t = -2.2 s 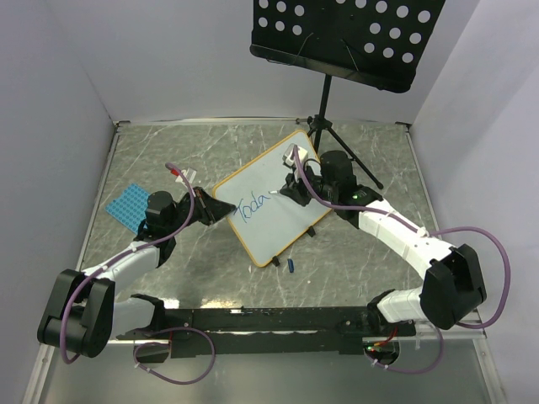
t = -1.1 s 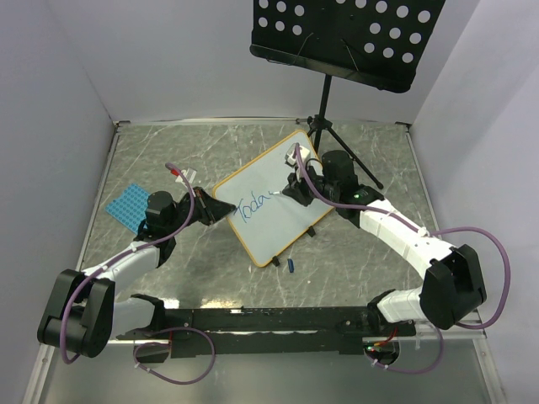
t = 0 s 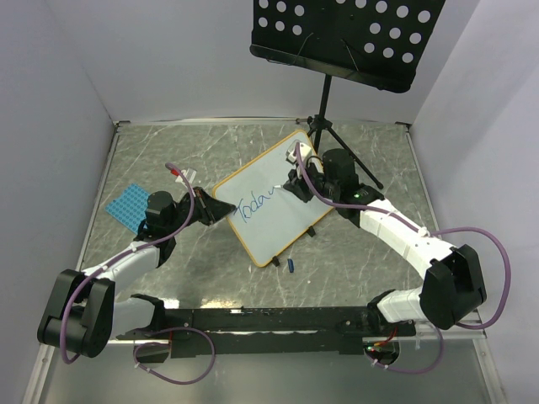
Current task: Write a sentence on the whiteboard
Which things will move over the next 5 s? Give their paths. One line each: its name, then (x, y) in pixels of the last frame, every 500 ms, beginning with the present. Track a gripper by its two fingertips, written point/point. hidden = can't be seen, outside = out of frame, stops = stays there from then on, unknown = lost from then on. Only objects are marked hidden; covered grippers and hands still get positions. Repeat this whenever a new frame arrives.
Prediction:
white marker pen: (286, 188) (290, 194) (286, 208) (295, 190) (301, 178) (303, 177) (303, 177) (301, 179) (298, 177) (297, 178) (298, 182)
robot's right gripper: (285, 185)/(286, 183) (287, 191)/(288, 189) (283, 207)/(284, 205) (287, 189)/(289, 187) (304, 173)/(306, 171) (304, 171)/(306, 169) (303, 176)/(304, 174) (301, 177)/(303, 175) (298, 176)/(299, 173) stops

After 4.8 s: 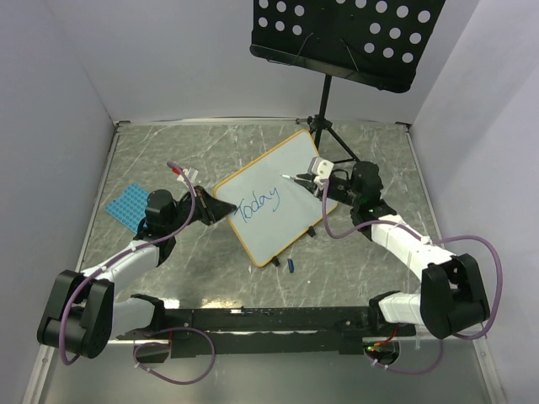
white marker pen: (297, 179) (298, 184) (299, 191) (300, 192) (299, 188) (298, 186) (299, 192) (300, 195) (301, 192) (303, 187) (304, 189)
robot's right gripper: (295, 178)/(296, 176) (295, 180)/(297, 177) (299, 192)/(300, 190) (299, 192)/(300, 189) (298, 185)/(299, 183) (297, 184)/(298, 182) (298, 188)/(299, 186) (299, 196)/(300, 194) (298, 188)/(299, 185) (302, 183)/(303, 180) (303, 188)/(304, 185)

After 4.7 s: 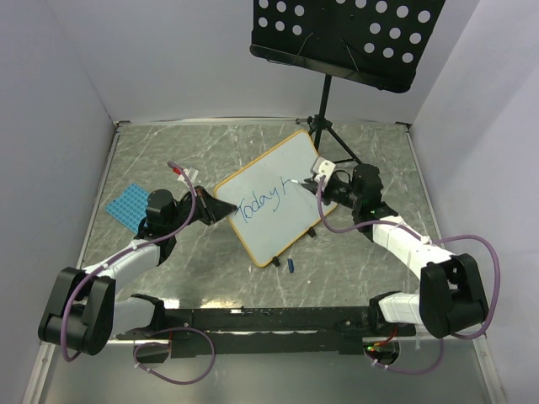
white marker pen: (304, 184) (304, 192) (301, 195) (301, 192) (306, 184) (310, 178) (311, 176) (312, 175) (311, 176) stops
robot's right gripper: (303, 183)/(304, 181) (303, 192)/(304, 189) (299, 196)/(300, 193) (298, 191)/(300, 189) (305, 183)/(306, 181) (309, 177)/(310, 174) (311, 174)/(312, 172) (310, 175)/(312, 172) (309, 175)/(311, 173) stops

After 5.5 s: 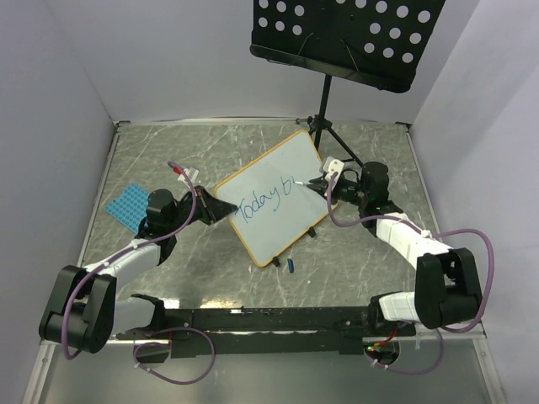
white marker pen: (309, 185) (309, 191) (310, 183) (312, 180) (312, 176) (312, 174) (313, 177) (313, 180) (314, 178) (314, 182) (315, 187)
robot's right gripper: (308, 184)/(309, 181) (309, 191)/(310, 189) (309, 182)/(310, 180) (311, 179)/(312, 177) (312, 171)/(313, 169) (312, 173)/(313, 170) (312, 175)/(314, 173) (312, 179)/(313, 177) (313, 176)/(315, 174) (313, 180)/(314, 178) (313, 187)/(315, 184)

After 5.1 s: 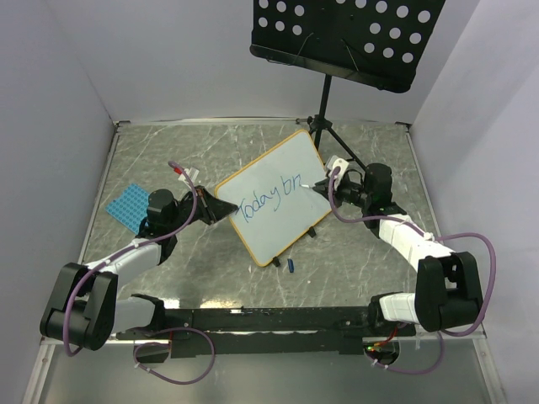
white marker pen: (315, 188) (317, 181) (317, 174) (317, 176) (317, 181) (317, 177) (319, 173) (321, 173) (322, 181) (327, 177) (327, 169)
robot's right gripper: (313, 186)/(315, 184) (316, 179)/(318, 177) (316, 173)/(317, 171) (316, 176)/(317, 174) (316, 181)/(318, 179) (316, 176)/(318, 174) (317, 171)/(319, 169) (320, 171)/(321, 169) (321, 181)/(322, 179) (326, 174)/(327, 173) (325, 168)/(327, 166)

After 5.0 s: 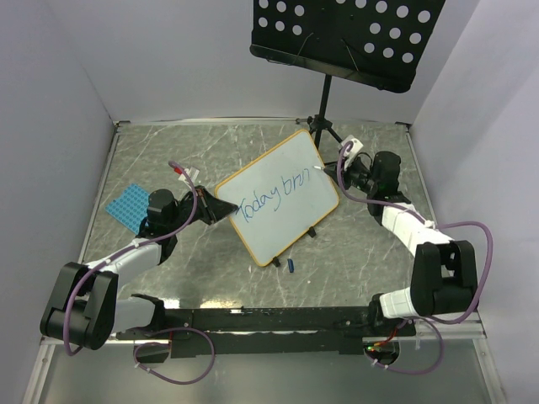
white marker pen: (327, 169) (326, 168) (323, 172) (325, 173) (326, 173) (327, 171) (327, 170) (328, 175) (328, 185) (322, 188) (321, 190)
robot's right gripper: (325, 168)/(327, 166) (325, 167)/(326, 165) (323, 171)/(324, 169) (324, 172)/(325, 170) (326, 172)/(327, 170) (326, 166)/(328, 164) (325, 168)/(327, 166) (327, 173)/(328, 171) (327, 185)/(328, 183) (321, 187)/(322, 185) (322, 184)/(323, 182)

